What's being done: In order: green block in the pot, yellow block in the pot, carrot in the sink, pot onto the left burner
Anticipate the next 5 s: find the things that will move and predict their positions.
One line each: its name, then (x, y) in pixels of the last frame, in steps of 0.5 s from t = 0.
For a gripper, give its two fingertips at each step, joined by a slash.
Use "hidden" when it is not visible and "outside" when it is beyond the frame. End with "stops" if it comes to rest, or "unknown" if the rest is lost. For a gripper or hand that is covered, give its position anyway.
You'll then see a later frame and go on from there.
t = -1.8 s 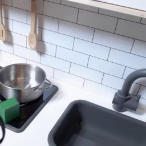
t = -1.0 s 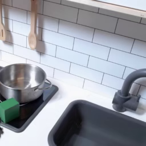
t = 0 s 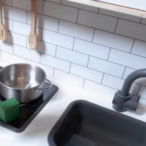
green block: (9, 110) (9, 110) (9, 110) (9, 110) (9, 111) (9, 111) (8, 111) (9, 102) (4, 78) (9, 66) (20, 69)
gripper: outside outside/(2, 112) outside/(12, 115) (1, 108)/(18, 115) (6, 114)/(22, 121) (10, 114)/(23, 121) (15, 116)/(22, 120) (18, 110)/(26, 114) (10, 80)/(18, 83) (12, 65)/(20, 66) (28, 71)/(36, 73)

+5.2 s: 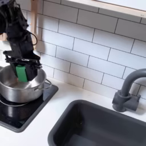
green block: (24, 73) (27, 76) (29, 80) (32, 83) stops
gripper: (31, 75)/(39, 77) (30, 79)/(39, 81) (25, 77)/(40, 80) (17, 70)/(33, 72) outside/(16, 76) outside outside outside outside outside outside

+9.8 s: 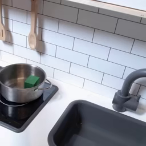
yellow block: hidden hidden hidden (2, 65) (6, 64) (12, 72) (16, 79) (18, 82) stops
gripper: outside outside outside/(3, 73) (6, 66)/(19, 68) (13, 66)/(25, 68) (14, 73)/(26, 75) (13, 73)/(28, 76) (14, 70)/(30, 72) outside/(17, 57) outside/(7, 65) outside/(2, 67)

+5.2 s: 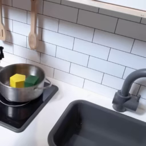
green block: (31, 83) (28, 80) (28, 85) (28, 87) stops
steel pot: (21, 82) (18, 81) (19, 84) (19, 85) stops
gripper: outside/(2, 68) outside/(2, 71) outside/(4, 68) outside/(4, 62) outside/(1, 62) outside/(0, 67) outside/(0, 68) outside/(0, 68) outside/(0, 71) outside/(0, 77) outside

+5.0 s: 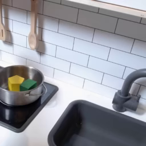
orange carrot: hidden hidden hidden hidden (1, 65) (19, 77) (37, 88) (53, 100) (65, 112) (74, 122) (76, 126)
gripper: outside outside outside/(0, 69) outside/(8, 67) (6, 70)/(19, 70) (25, 85)/(38, 85) (41, 94)/(55, 95) (55, 104)/(70, 106) (67, 116)/(81, 119) (74, 127)/(88, 131) (75, 135)/(89, 139)

